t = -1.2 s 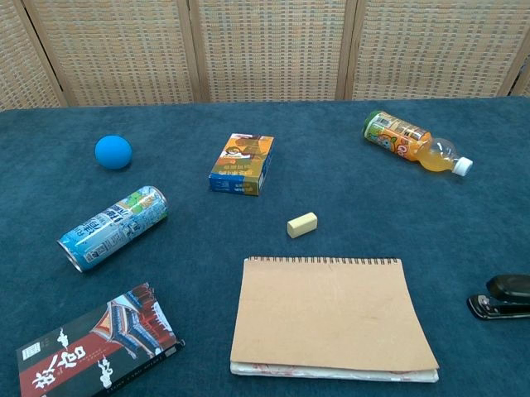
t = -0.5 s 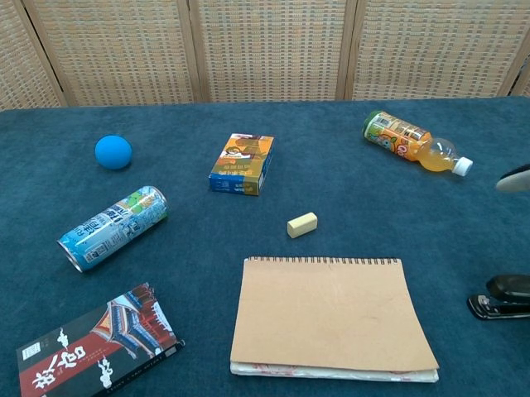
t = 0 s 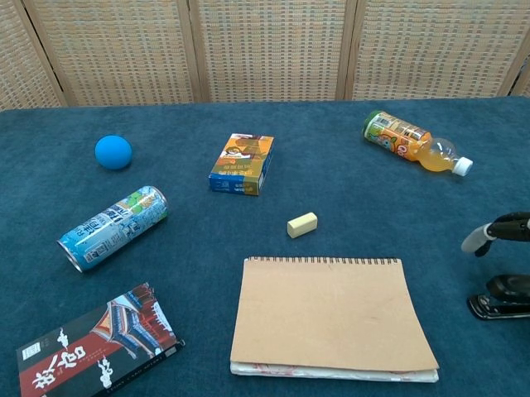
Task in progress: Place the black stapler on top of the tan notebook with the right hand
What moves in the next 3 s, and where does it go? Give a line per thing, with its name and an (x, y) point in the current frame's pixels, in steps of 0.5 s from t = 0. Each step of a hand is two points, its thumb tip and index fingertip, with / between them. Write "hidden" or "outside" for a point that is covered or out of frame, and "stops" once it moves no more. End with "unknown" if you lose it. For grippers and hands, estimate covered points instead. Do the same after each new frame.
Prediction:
black stapler: (523, 297) (517, 281) (471, 253) (378, 256) (314, 290) (313, 297) (313, 297)
right robot hand: (528, 314)/(465, 247) (513, 294)/(496, 263) (465, 267)/(448, 236) (373, 270)/(351, 241) (317, 306)/(271, 264) (378, 275)/(284, 197) outside

